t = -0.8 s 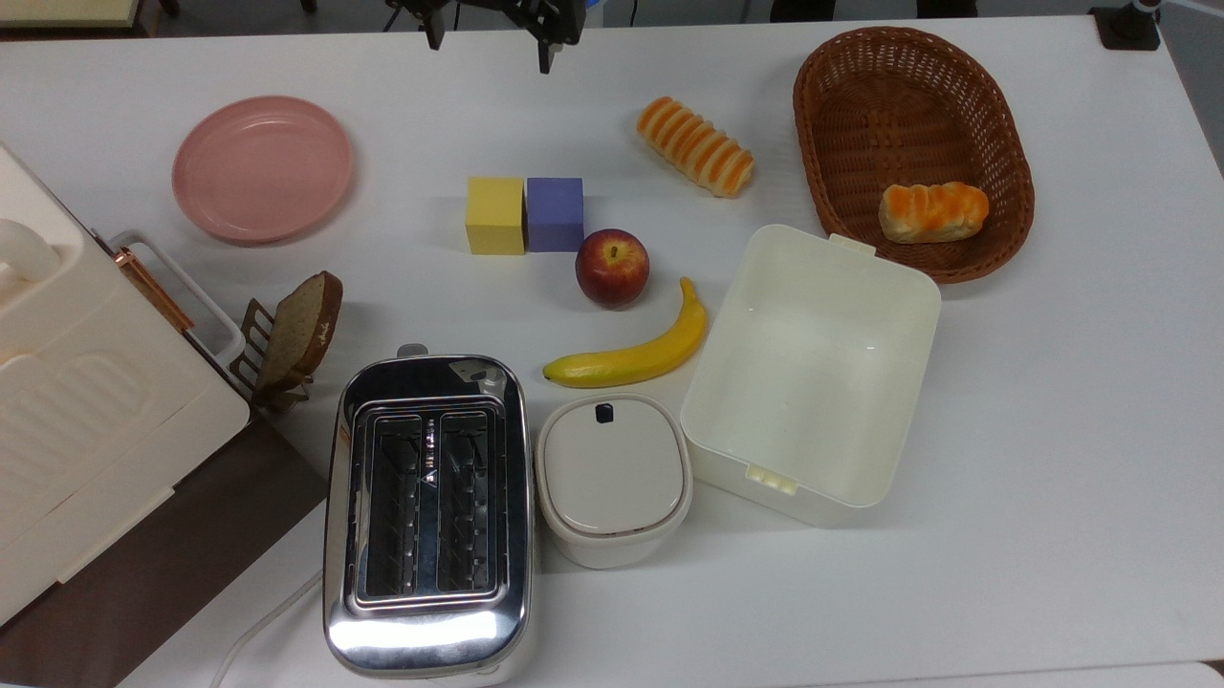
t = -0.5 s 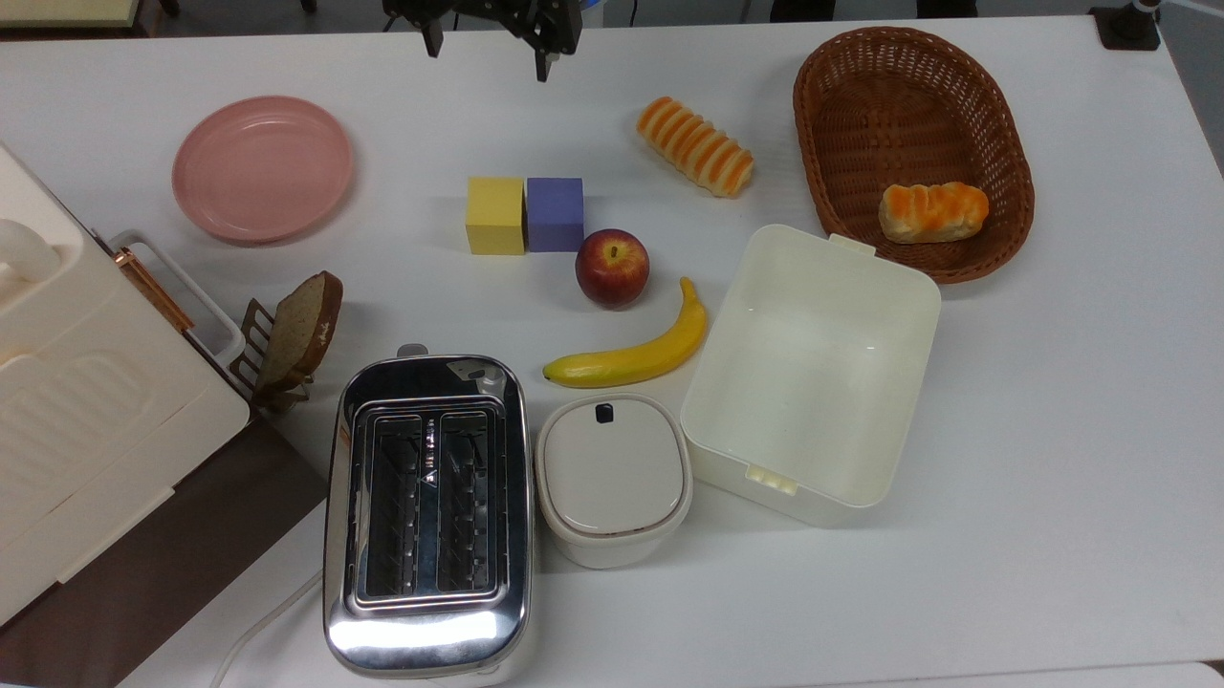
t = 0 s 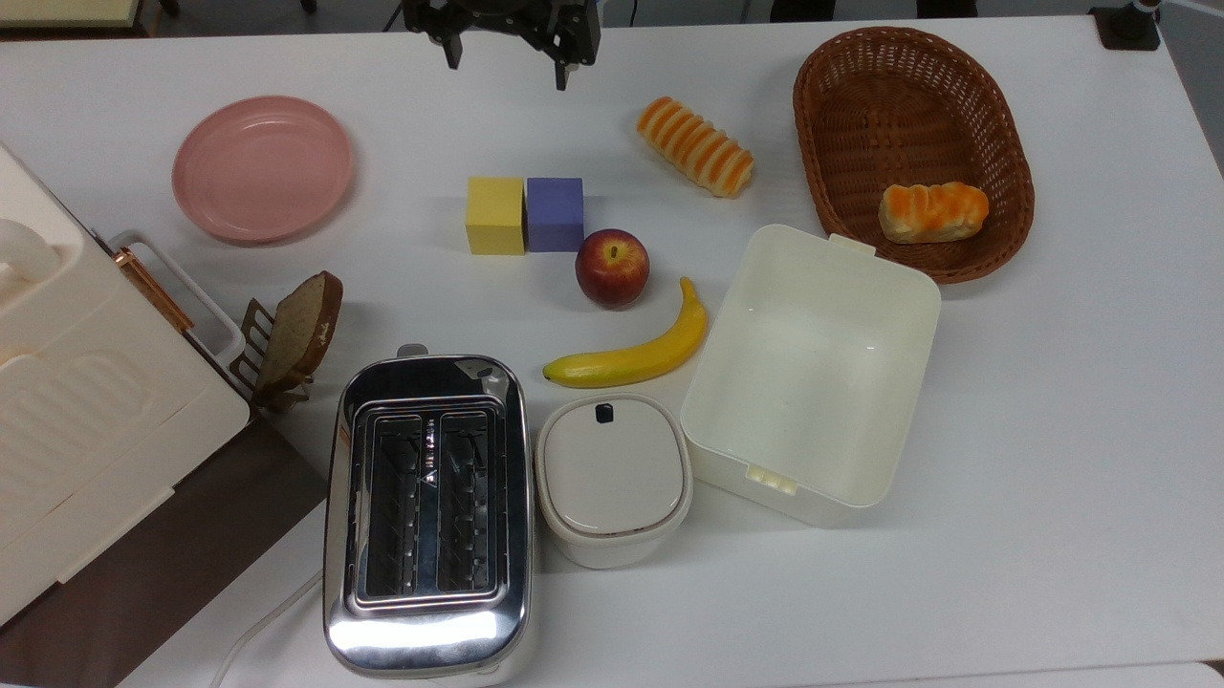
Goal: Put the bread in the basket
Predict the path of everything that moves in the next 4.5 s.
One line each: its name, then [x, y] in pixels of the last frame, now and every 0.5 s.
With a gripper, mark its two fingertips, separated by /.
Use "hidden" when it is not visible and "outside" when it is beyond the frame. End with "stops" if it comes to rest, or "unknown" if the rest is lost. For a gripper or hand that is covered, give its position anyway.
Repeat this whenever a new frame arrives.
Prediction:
long striped bread roll: [694, 147] [694, 147] [694, 147] [694, 147] [695, 148] [683, 140] [746, 114] [839, 143] [865, 149] [866, 149]
gripper: [460, 64]/[558, 81] [537, 87]/[627, 81] [578, 98]/[655, 65] [636, 121]/[698, 78] [655, 164]/[708, 124] [666, 155]/[688, 140] [734, 102]/[754, 93] [827, 88]/[895, 82] [773, 89]/[860, 90] [538, 52]/[637, 71]

